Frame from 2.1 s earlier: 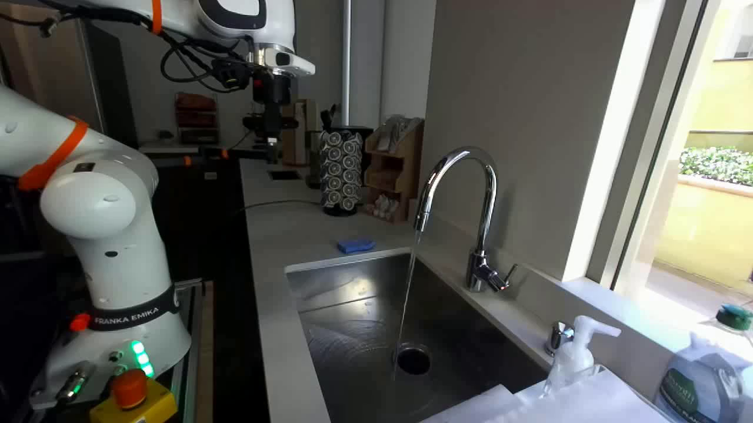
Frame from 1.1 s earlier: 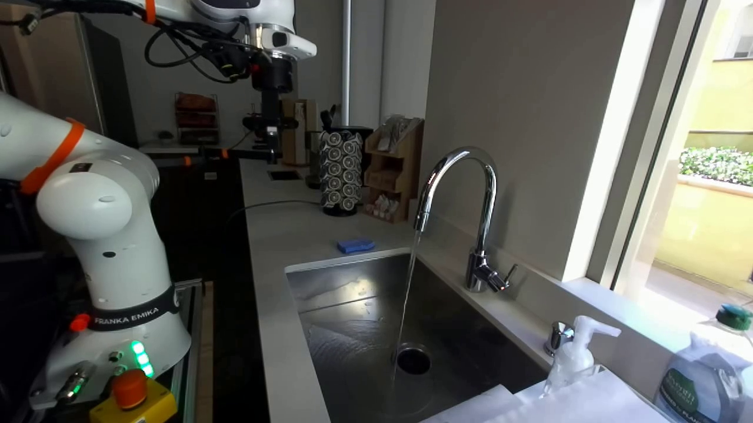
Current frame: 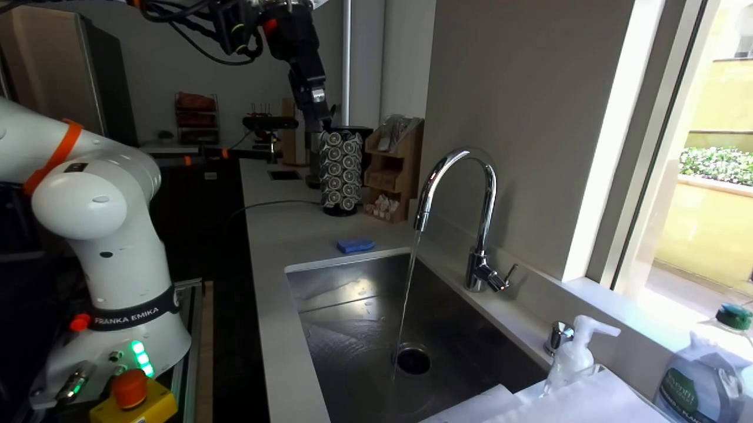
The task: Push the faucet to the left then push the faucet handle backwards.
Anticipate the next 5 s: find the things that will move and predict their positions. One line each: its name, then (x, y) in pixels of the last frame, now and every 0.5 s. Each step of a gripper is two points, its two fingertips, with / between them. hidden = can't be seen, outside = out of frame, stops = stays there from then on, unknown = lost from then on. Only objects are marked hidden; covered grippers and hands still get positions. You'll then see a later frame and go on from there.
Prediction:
gripper: (326, 120)/(317, 131) (363, 146)/(343, 149) (398, 169)/(367, 163) (414, 174)/(378, 167) (429, 182)/(392, 174) (436, 185)/(399, 176) (437, 184)/(401, 175) (433, 183)/(398, 173) (424, 178)/(395, 166) stops

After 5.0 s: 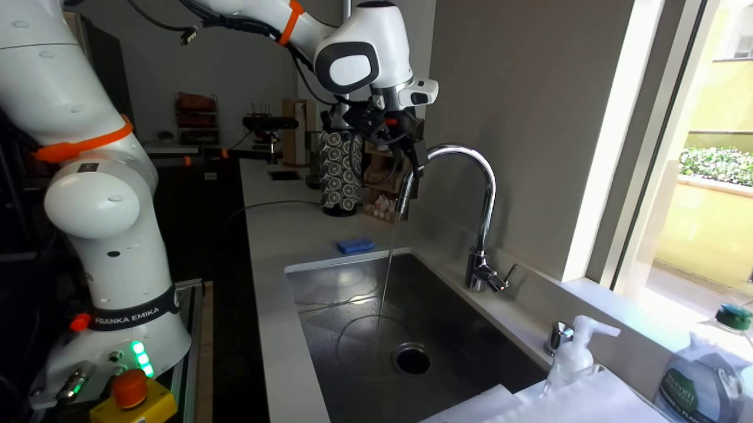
gripper: (419, 177)/(399, 163) (417, 176)/(401, 161) (417, 174)/(402, 160) (404, 162)/(391, 150) (403, 149)/(388, 141) (430, 174)/(405, 164) (436, 183)/(410, 172) (475, 221)/(443, 203) (507, 241)/(470, 220) (521, 262)/(485, 238) (524, 270)/(489, 245)

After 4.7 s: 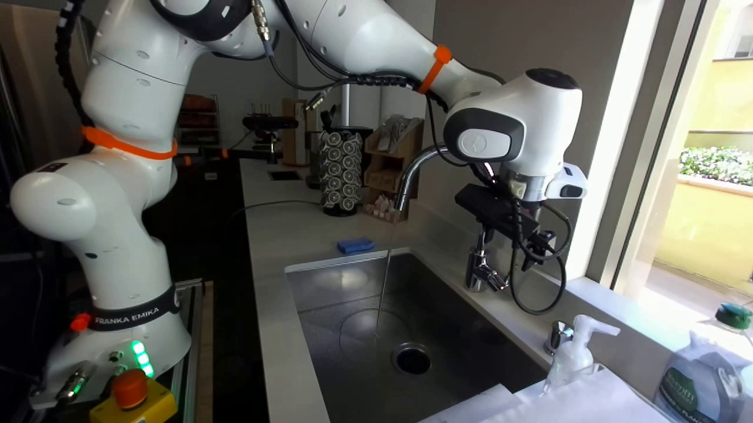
gripper: (524, 269)/(488, 244) (526, 272)/(491, 246) (532, 278)/(501, 250) (537, 277)/(506, 251) (533, 276)/(504, 249) (524, 276)/(498, 248) (519, 276)/(496, 250) (516, 271)/(504, 258) (514, 268)/(504, 257) (512, 268)/(496, 250) (523, 273)/(498, 246)

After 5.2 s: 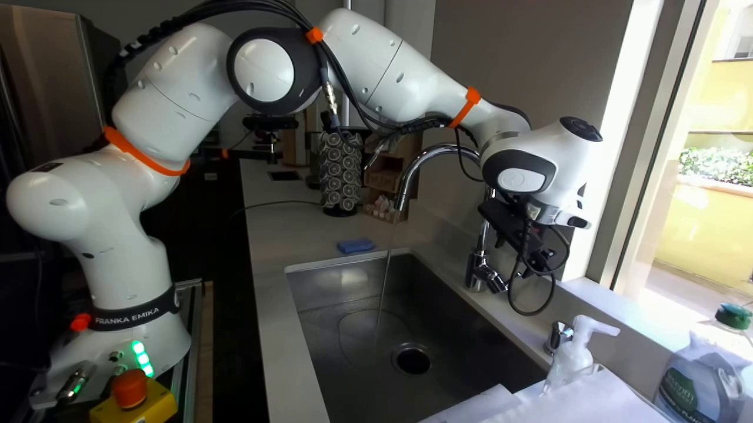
gripper: (524, 277)/(499, 249) (521, 278)/(498, 253) (517, 280)/(502, 263) (515, 278)/(505, 267) (512, 274)/(502, 264) (512, 273)/(501, 263) (511, 270)/(499, 261) (510, 263)/(496, 255) (510, 262)/(496, 255) (517, 263)/(490, 249) (517, 260)/(484, 242)

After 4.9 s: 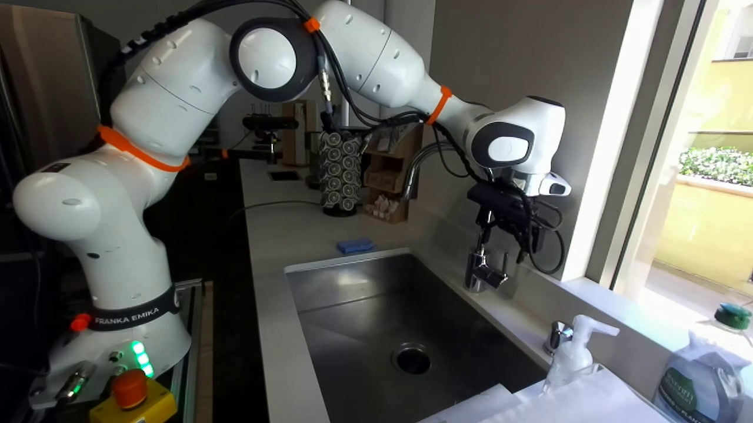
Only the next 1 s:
gripper: (518, 262)/(486, 244) (514, 251)/(483, 233) (513, 245)/(481, 227)

